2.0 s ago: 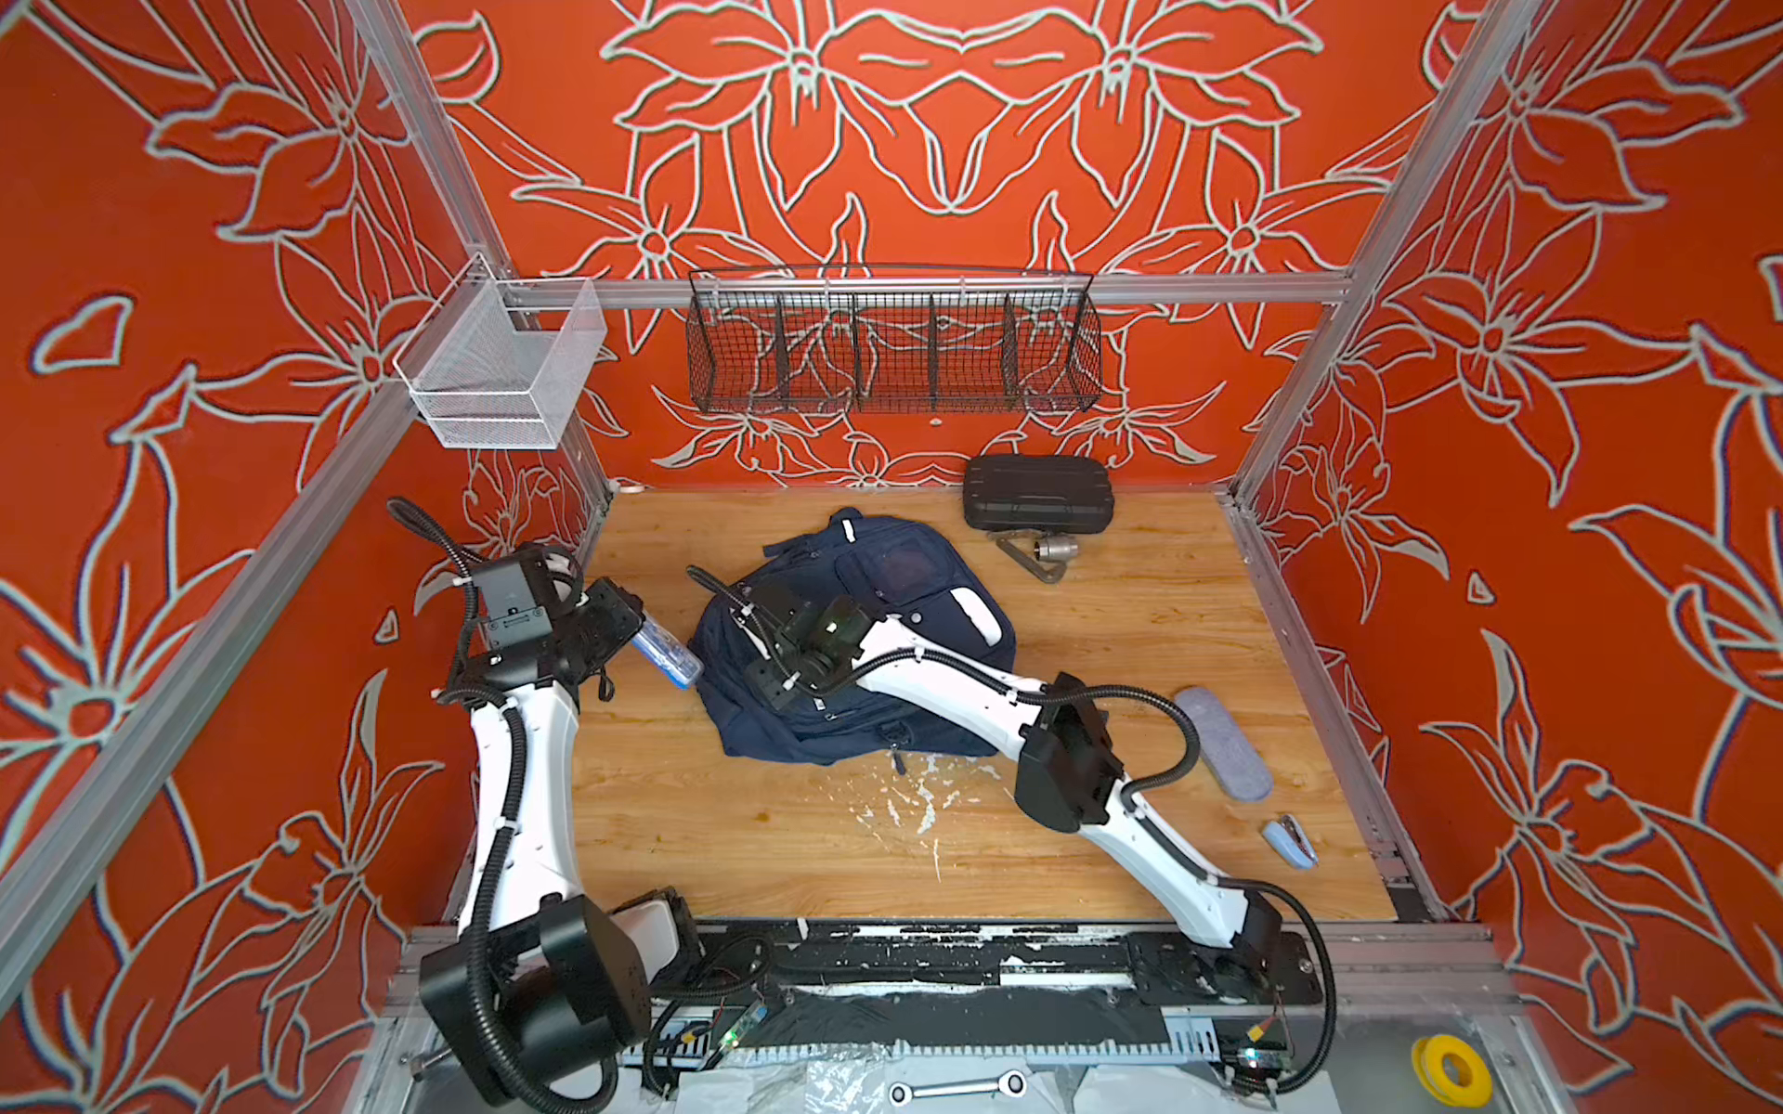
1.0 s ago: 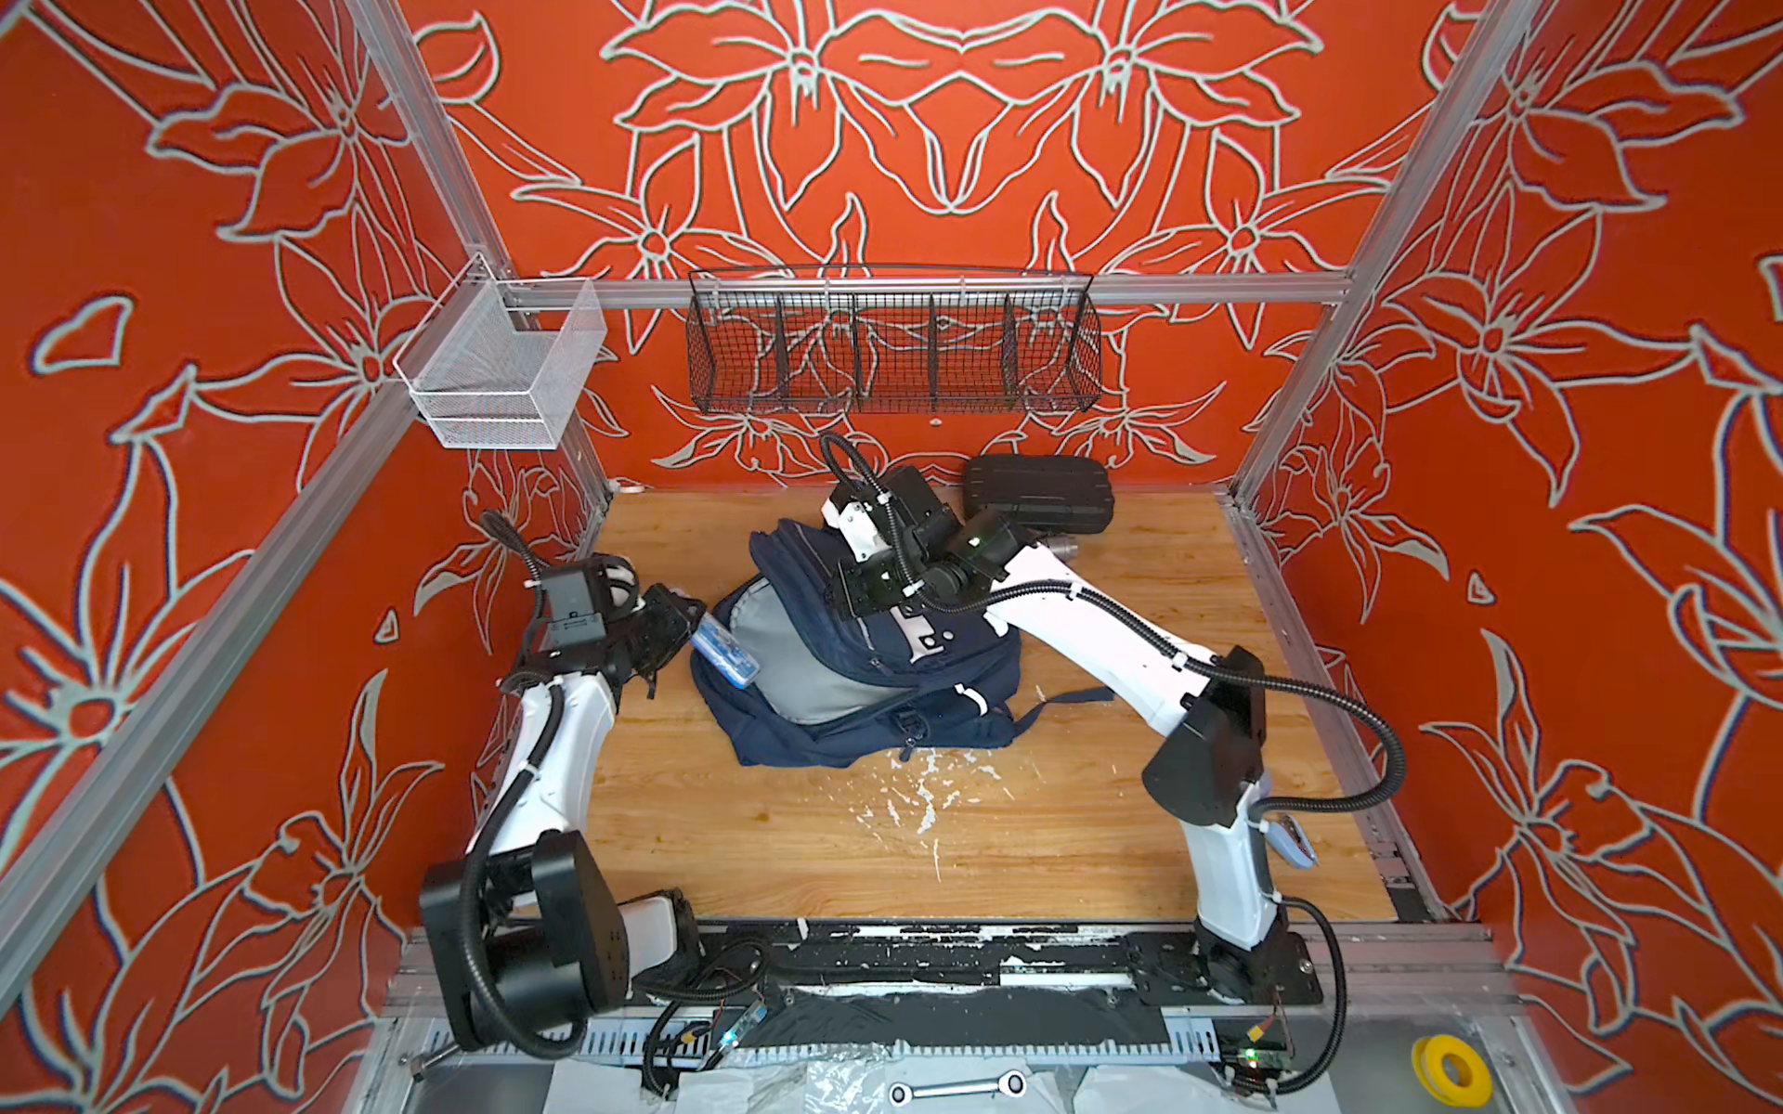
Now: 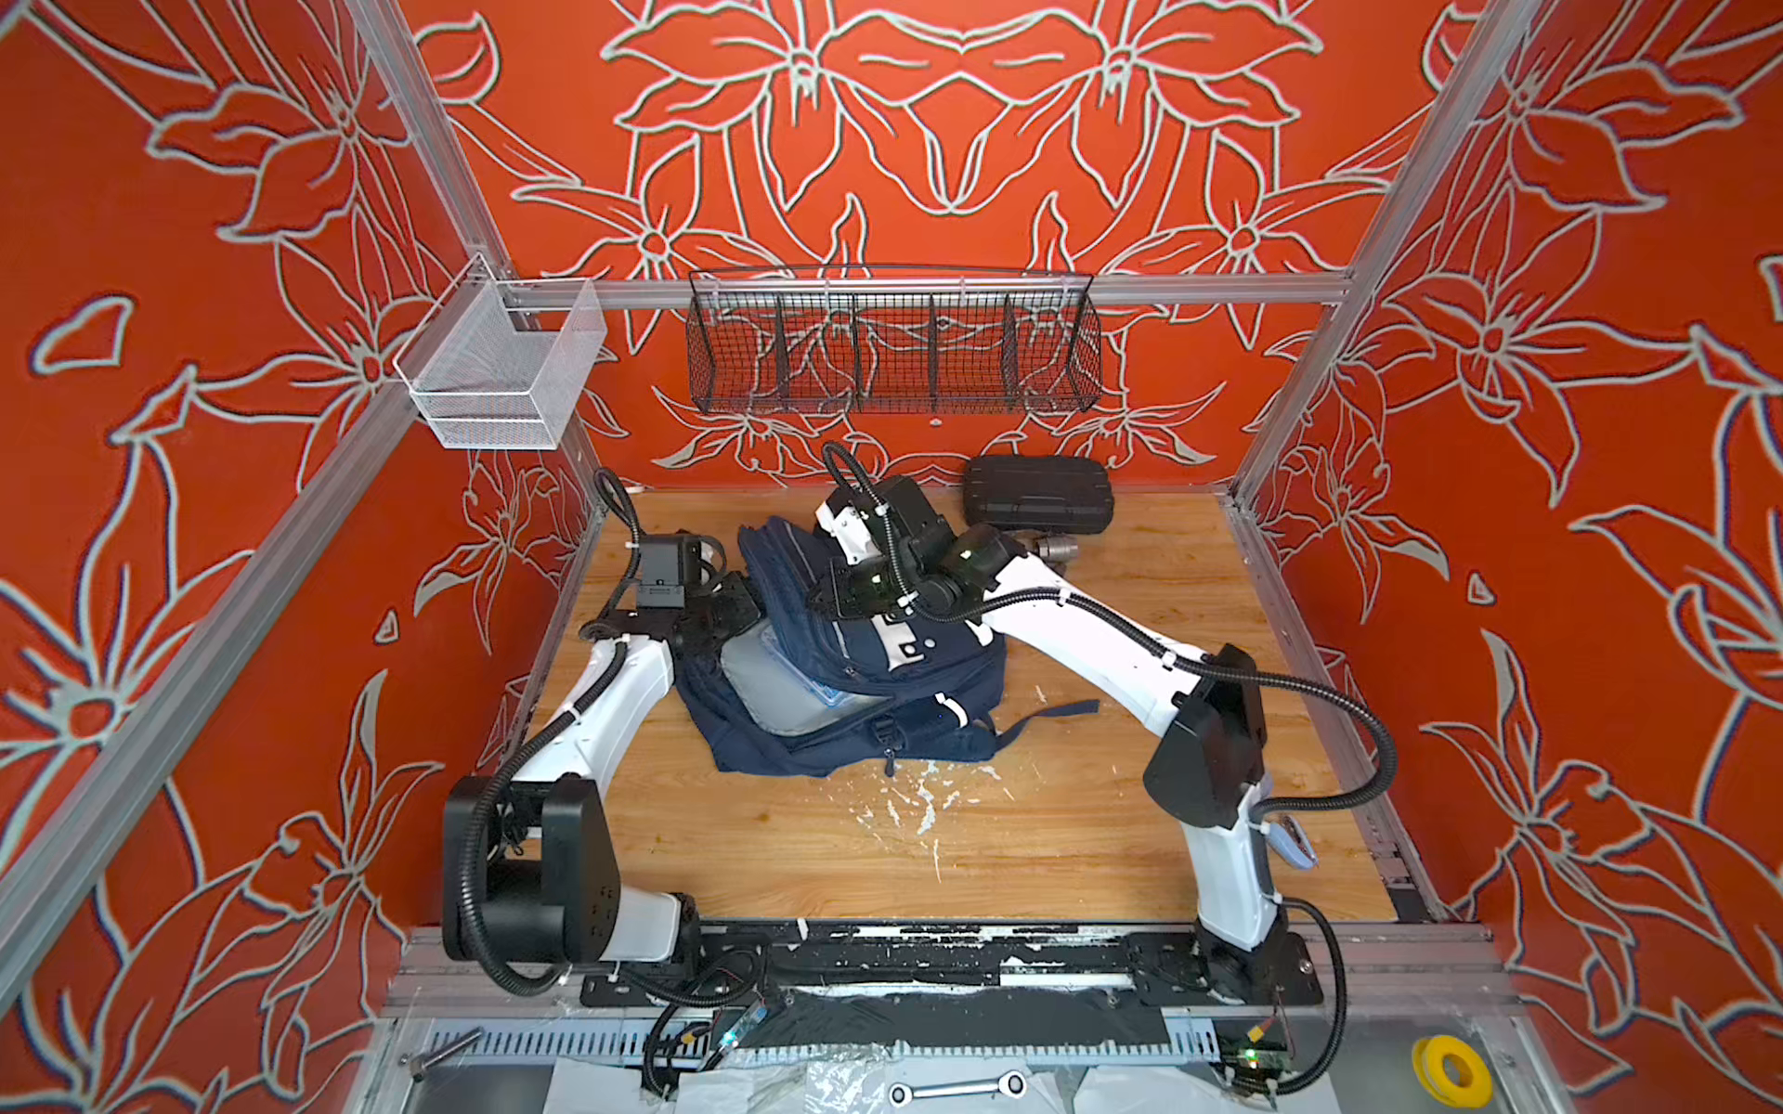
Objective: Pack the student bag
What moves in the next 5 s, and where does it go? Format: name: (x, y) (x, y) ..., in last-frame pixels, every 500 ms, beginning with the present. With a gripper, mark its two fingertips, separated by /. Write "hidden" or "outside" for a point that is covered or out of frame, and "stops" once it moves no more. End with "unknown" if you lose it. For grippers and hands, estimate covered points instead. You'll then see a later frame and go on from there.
navy blue backpack: (844, 652) (841, 657) (886, 674) (903, 688) (903, 691) (903, 691) (897, 695) (892, 701) (882, 702) stops
left gripper: (761, 593)/(735, 638) (733, 590)/(685, 652) (745, 605)/(671, 671) (786, 602)/(713, 663) (777, 565)/(705, 624) (777, 568)/(702, 621) (777, 572)/(704, 625) (775, 583)/(709, 633) (773, 594)/(735, 627) (770, 602)/(749, 622) (766, 601)/(750, 618)
right gripper: (833, 610)/(844, 615) (836, 660)/(847, 666) (885, 721)/(901, 732) (900, 716)/(925, 735) (799, 590)/(816, 613) (805, 599)/(822, 621) (799, 607)/(816, 627) (799, 619)/(816, 636) (794, 631)/(809, 643) stops

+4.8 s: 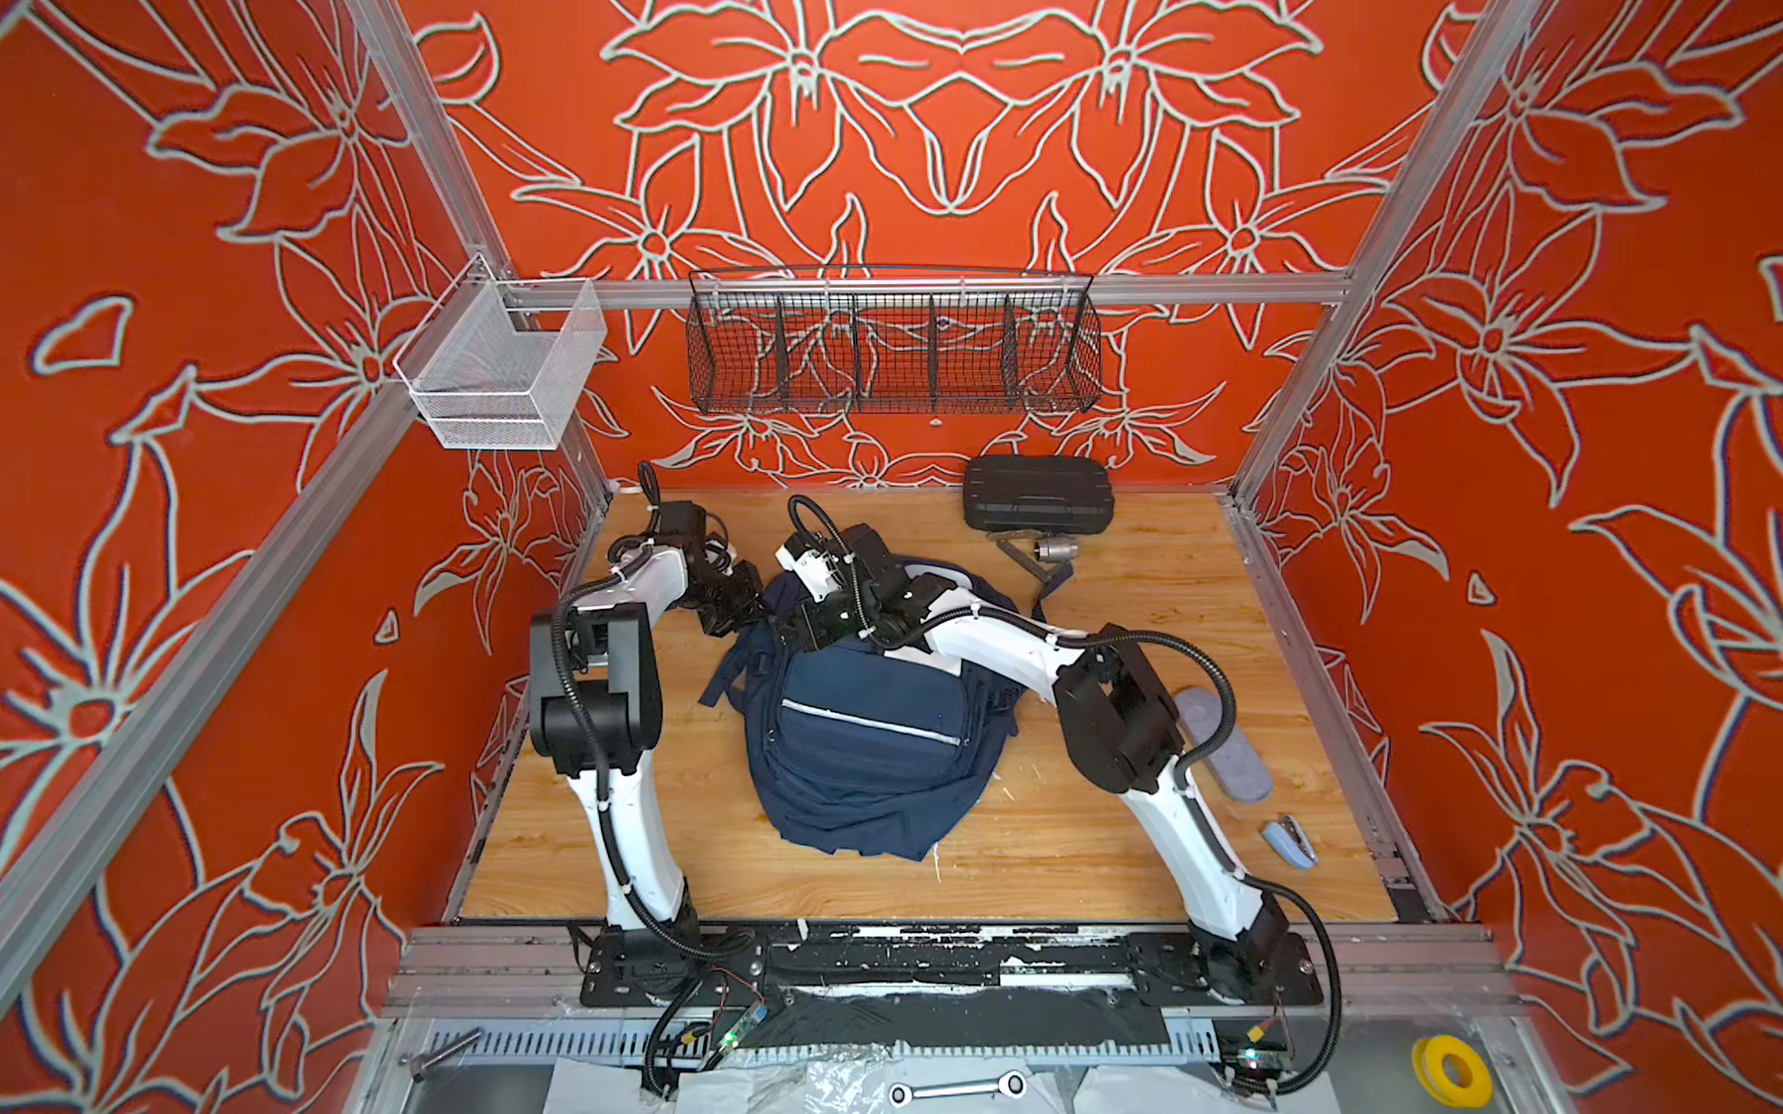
navy blue backpack: (875, 702) (872, 693) (870, 687) (871, 684) (875, 685) (880, 688) (889, 700) (891, 706) (891, 695) (891, 663) (875, 682)
left gripper: (769, 604)/(752, 621) (761, 596)/(747, 613) (755, 591)/(741, 607) (756, 588)/(742, 604) (766, 583)/(752, 602) (776, 582)/(760, 603) (782, 591)/(757, 620) (781, 595)/(754, 631) (791, 584)/(758, 617) (808, 551)/(769, 579) (800, 553)/(743, 606)
right gripper: (788, 635)/(802, 646) (788, 652)/(802, 666) (785, 657)/(801, 669) (781, 662)/(798, 673) (777, 668)/(794, 680) (778, 677)/(795, 688) (796, 691)/(813, 702) (805, 696)/(822, 707) (799, 704)/(815, 716) (786, 710)/(799, 721) (763, 702)/(777, 713)

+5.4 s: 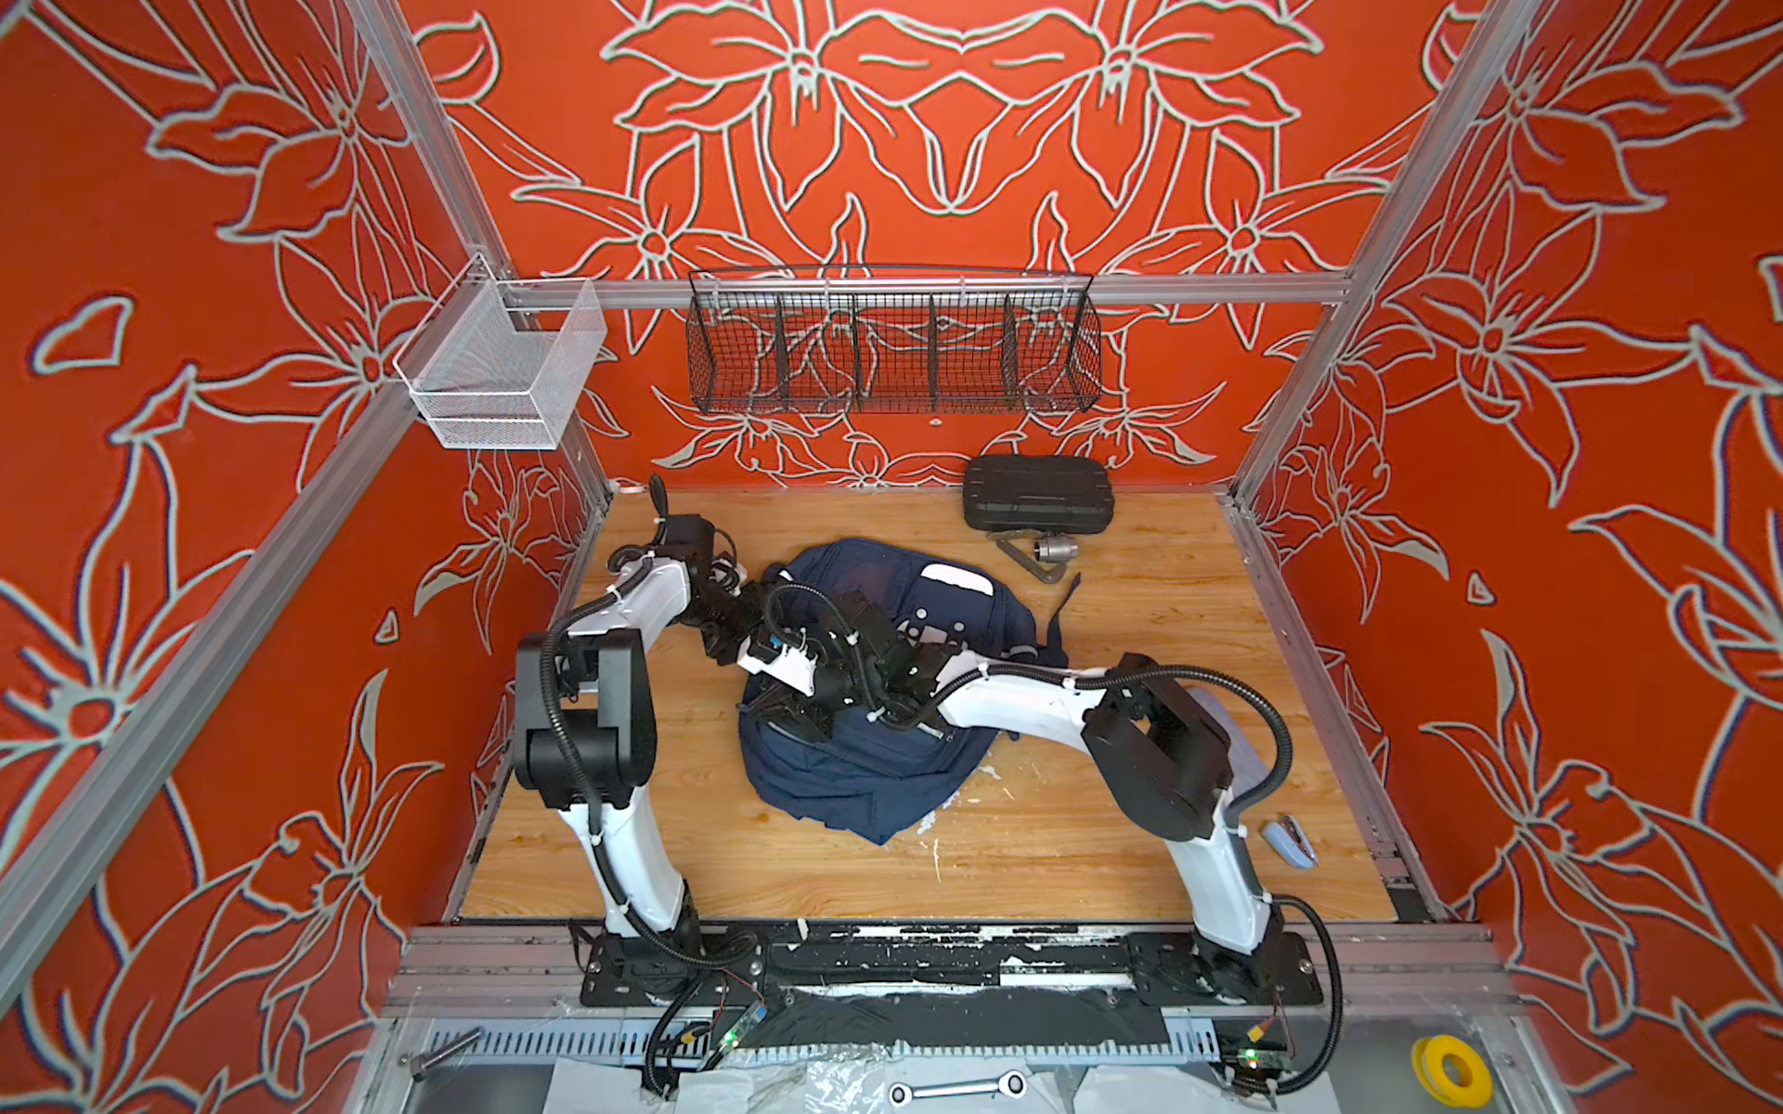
left gripper: (777, 590)/(730, 660) (780, 583)/(744, 635) (822, 564)/(767, 603) (766, 595)/(685, 644) (744, 675)/(698, 736) (743, 687)/(712, 717) (745, 628)/(710, 656) (771, 591)/(721, 622) (768, 613)/(689, 669) (766, 691)/(709, 754) (775, 686)/(728, 720)
right gripper: (761, 702)/(775, 713) (763, 704)/(777, 715) (752, 711)/(766, 722) (743, 704)/(757, 716) (742, 692)/(755, 706) (751, 702)/(764, 713) (780, 716)/(794, 727) (791, 730)/(805, 741) (788, 739)/(802, 750) (790, 731)/(804, 742) (802, 730)/(816, 740)

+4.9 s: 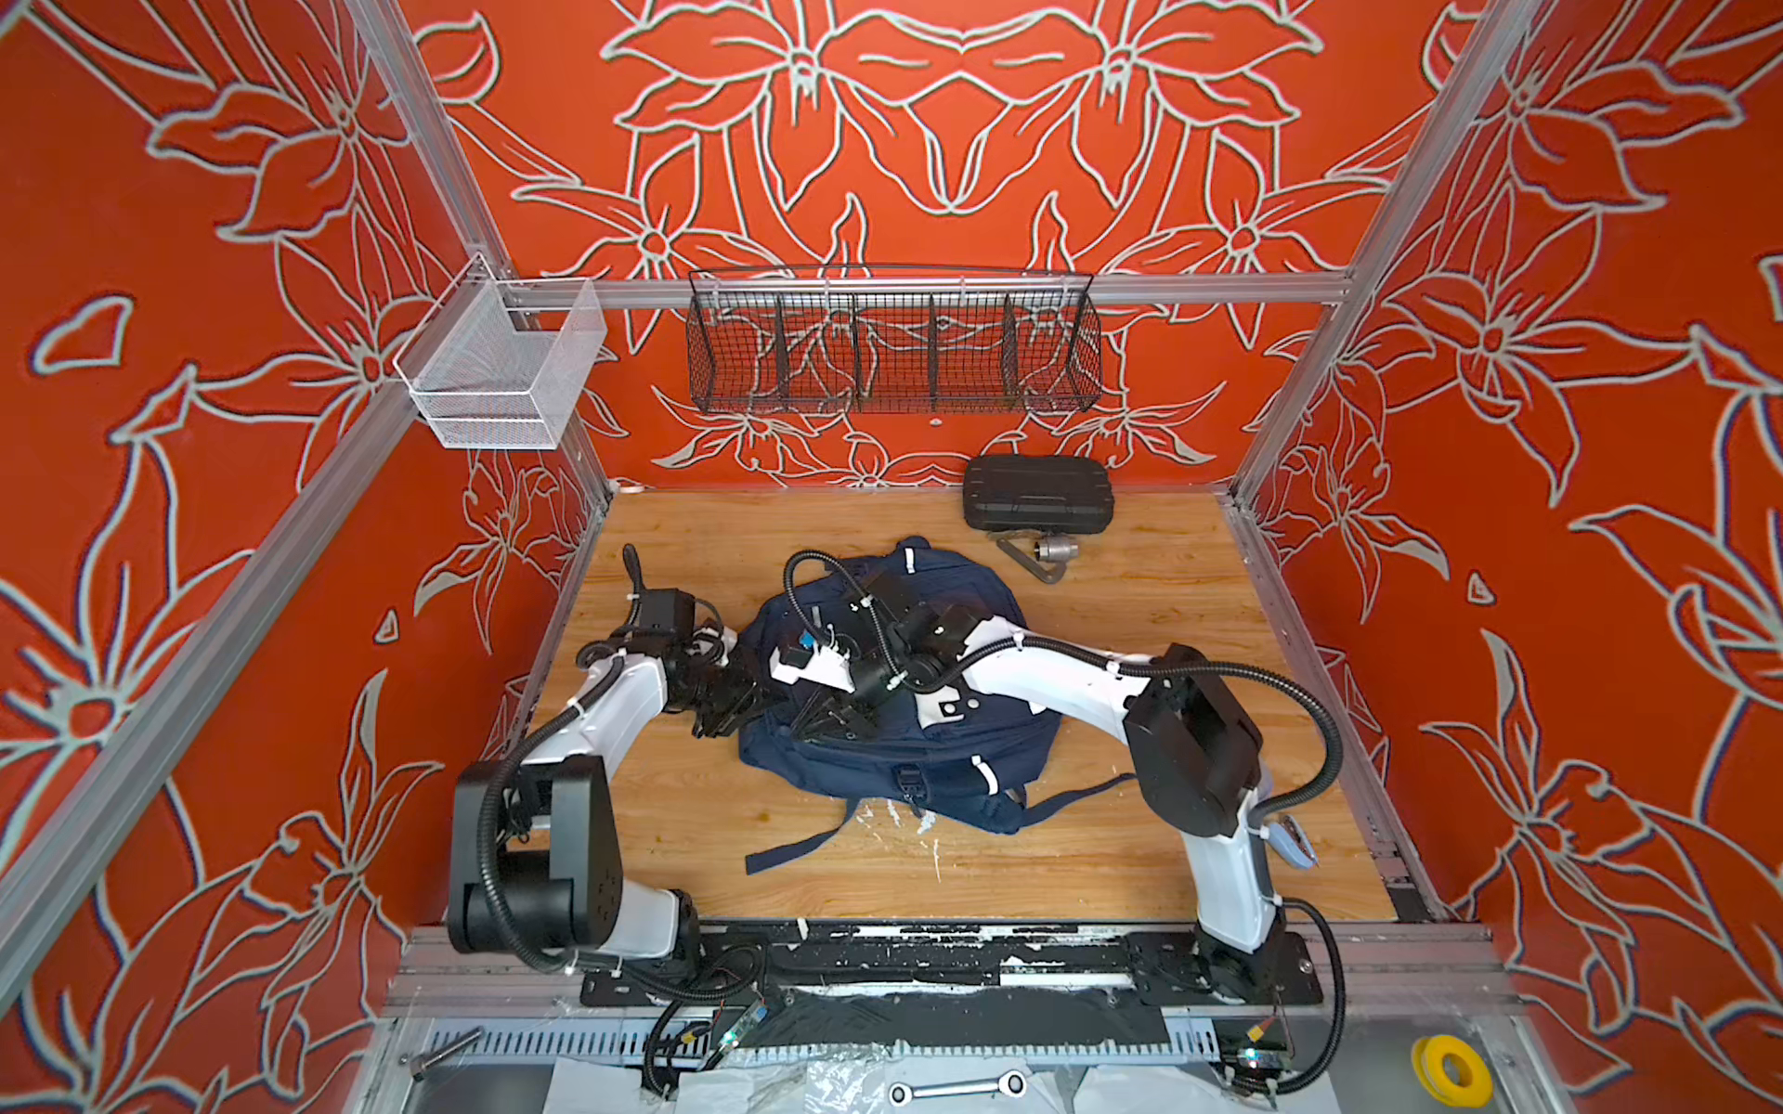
left gripper: (777, 693)/(727, 730) (766, 655)/(732, 683) (761, 629)/(738, 646) (741, 654)/(722, 677) (749, 663)/(730, 685) (748, 654)/(734, 673) (752, 661)/(738, 680) (766, 675)/(753, 694) (794, 697)/(783, 717) (816, 721)/(805, 741) (821, 731)/(810, 750)
right gripper: (797, 727)/(811, 738) (822, 741)/(837, 750) (844, 755)/(861, 763) (866, 752)/(883, 760) (861, 691)/(880, 702) (856, 731)/(876, 742) (859, 745)/(879, 756) (858, 742)/(877, 753) (851, 715)/(868, 727) (841, 699)/(858, 710) (837, 697)/(853, 708)

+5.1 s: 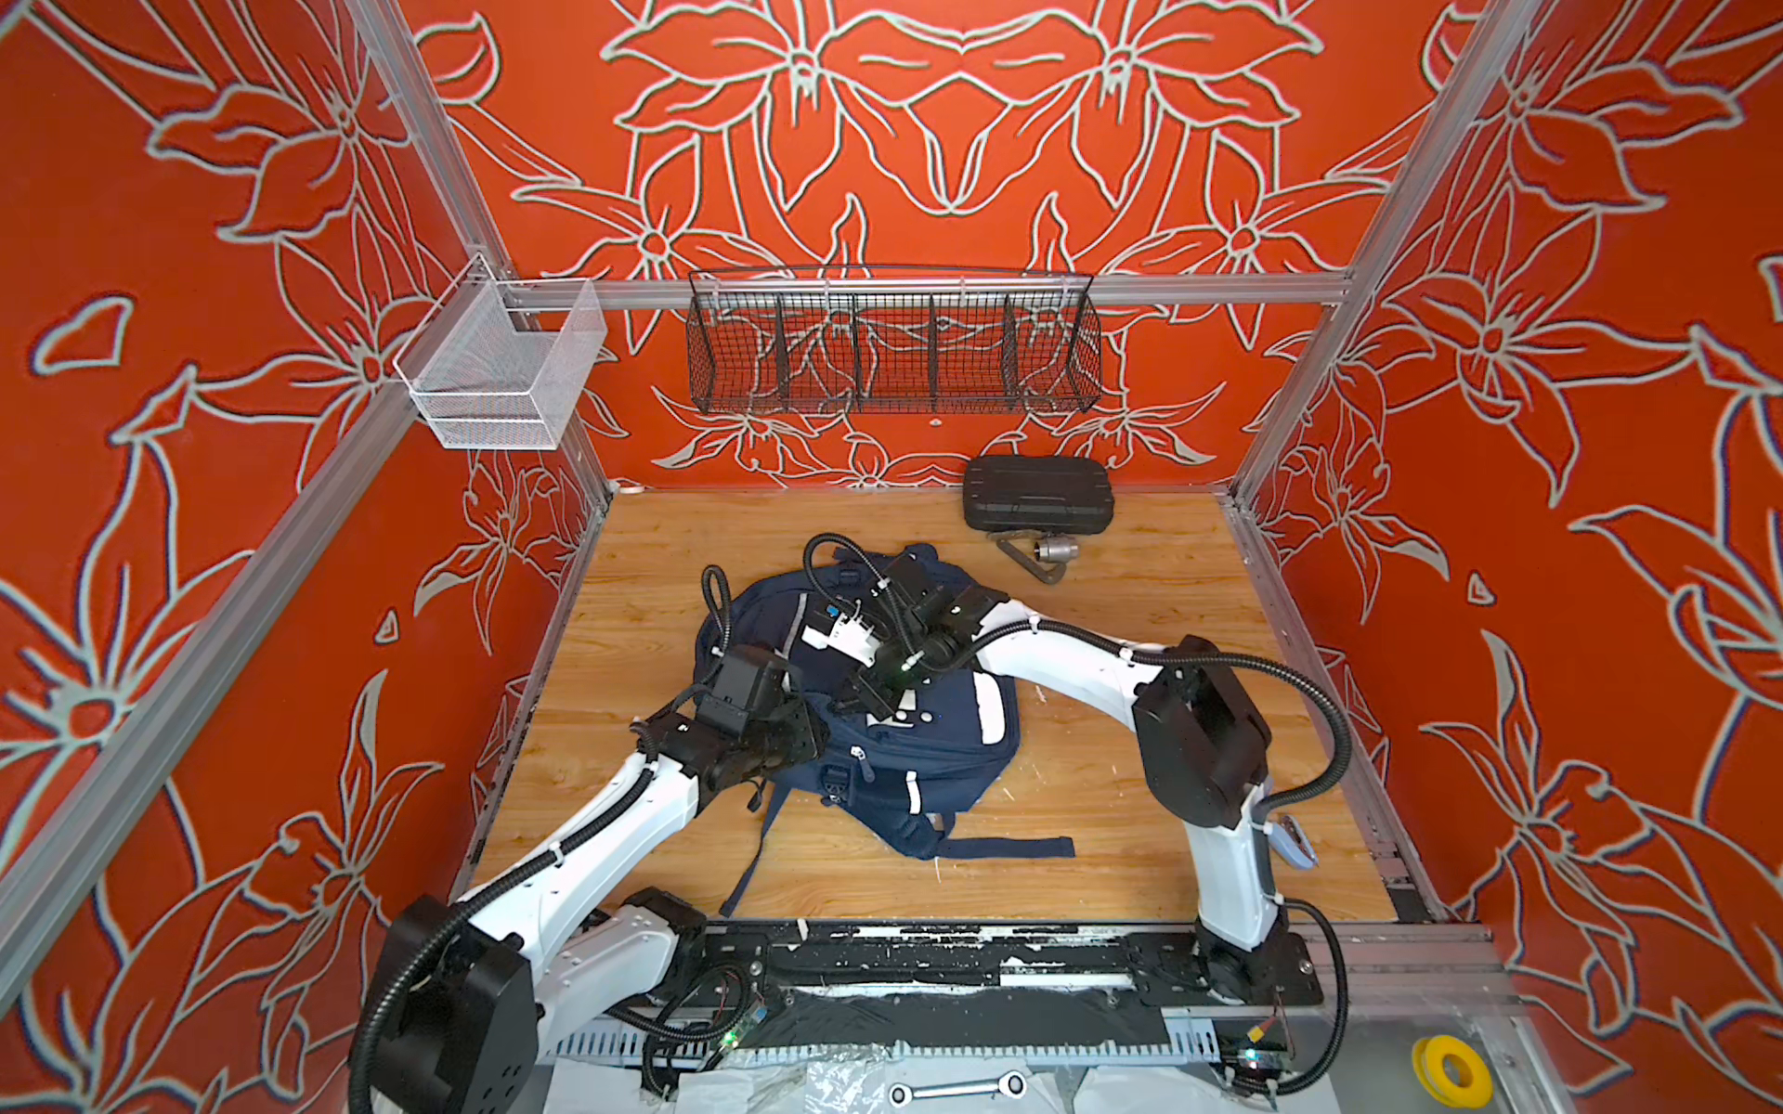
left gripper: (822, 732)/(811, 752) (815, 728)/(804, 747) (807, 721)/(796, 741) (802, 721)/(791, 741) (801, 721)/(790, 741) (807, 722)/(797, 741) (815, 724)/(807, 743) (808, 722)/(800, 741) (796, 719)/(788, 739) (794, 696)/(786, 716) (804, 699)/(798, 718)

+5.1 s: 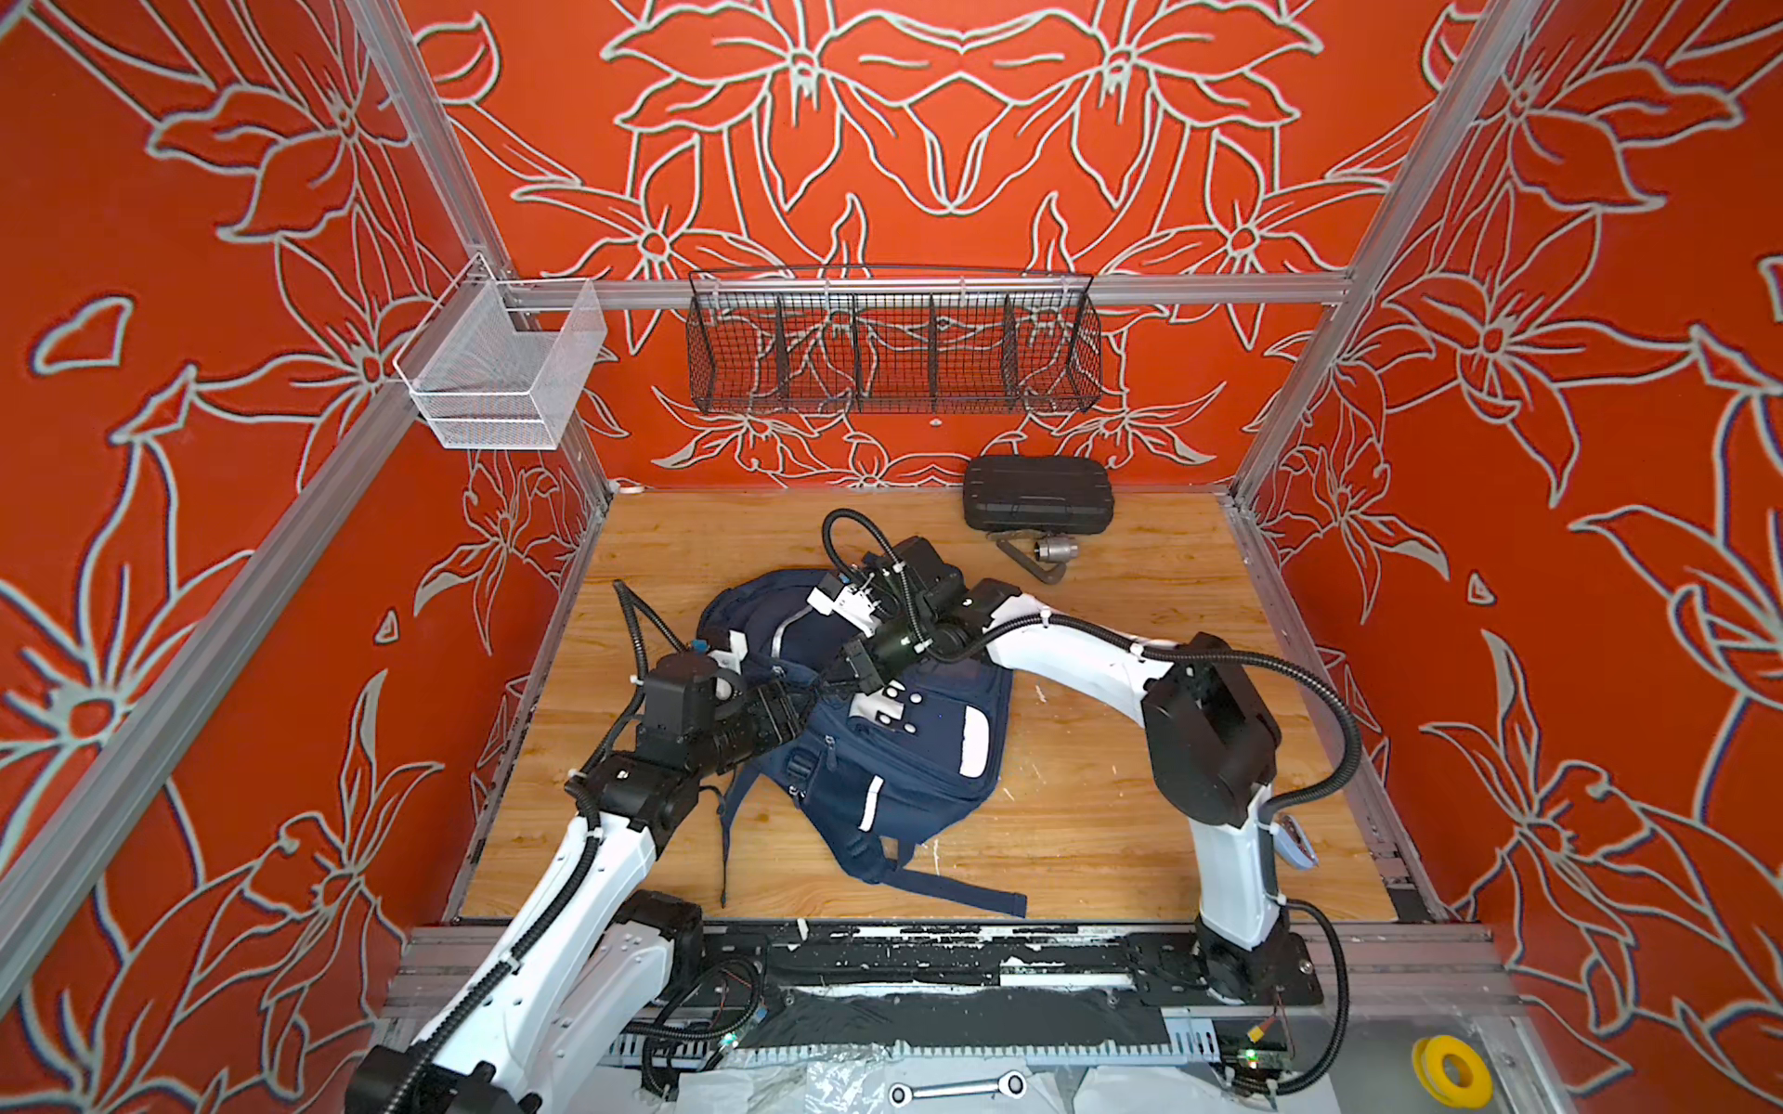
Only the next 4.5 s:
left gripper: (805, 699)/(799, 719) (811, 682)/(805, 699) (810, 672)/(804, 689) (808, 669)/(802, 686) (809, 668)/(804, 684) (811, 663)/(808, 677) (801, 665)/(798, 679) (790, 666)/(787, 680) (781, 672)/(778, 685) (764, 675)/(761, 689)

